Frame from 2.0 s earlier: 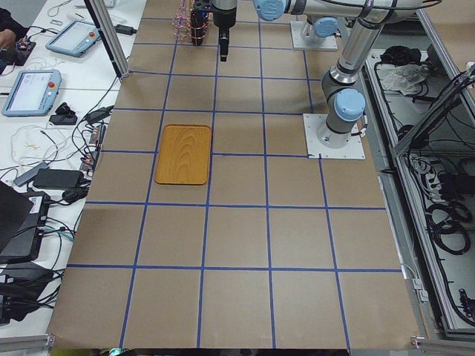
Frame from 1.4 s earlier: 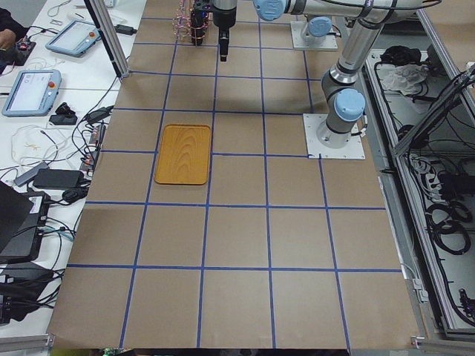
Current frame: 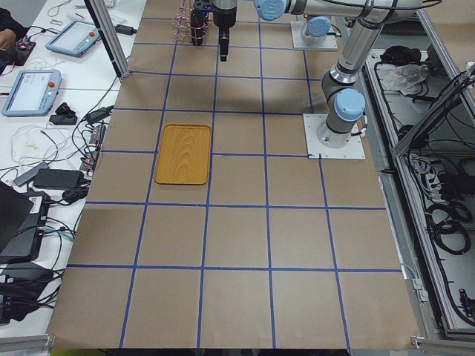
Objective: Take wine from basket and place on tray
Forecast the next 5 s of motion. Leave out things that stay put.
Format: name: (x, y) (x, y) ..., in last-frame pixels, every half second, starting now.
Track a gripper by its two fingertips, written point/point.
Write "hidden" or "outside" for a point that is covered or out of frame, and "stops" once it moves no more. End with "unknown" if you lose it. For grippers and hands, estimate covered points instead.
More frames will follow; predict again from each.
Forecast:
dark wine bottle: (200, 18) (200, 15) hidden hidden hidden hidden (228, 53) (228, 59) (227, 65) (227, 69) (227, 69)
robot's right gripper: outside outside outside outside outside outside (229, 37)/(231, 33) (230, 49)/(232, 45) (229, 52)/(232, 47) (226, 32)/(230, 22) outside

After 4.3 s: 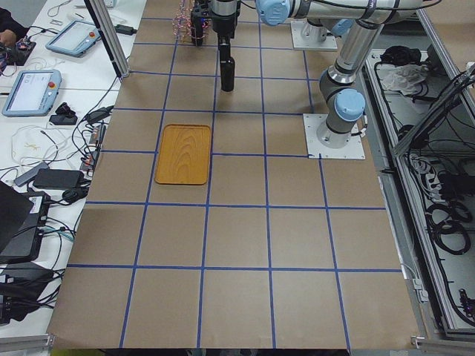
dark wine bottle: (227, 69) (227, 69) (227, 69) (225, 70) (217, 73) (208, 77) (200, 99) (192, 122) (187, 135) stops
robot's left gripper: (223, 67)/(222, 51) (221, 59)/(220, 44) (222, 52)/(223, 39) (227, 55)/(228, 43) (228, 51)/(228, 46) (213, 56)/(214, 51) (191, 80)/(192, 75) (185, 108)/(186, 101) (186, 118)/(187, 112) (184, 120)/(185, 113) (184, 113)/(187, 96)
robot's right gripper: (227, 43)/(232, 35) outside outside outside outside outside outside stops

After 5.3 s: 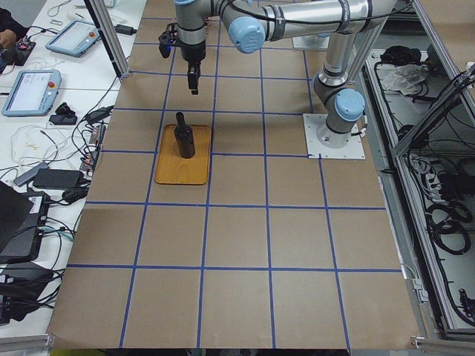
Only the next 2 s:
robot's left gripper: (196, 94)/(198, 76) (211, 67)/(213, 50) (218, 53)/(220, 37) (224, 55)/(225, 39) (228, 57)/(229, 42)

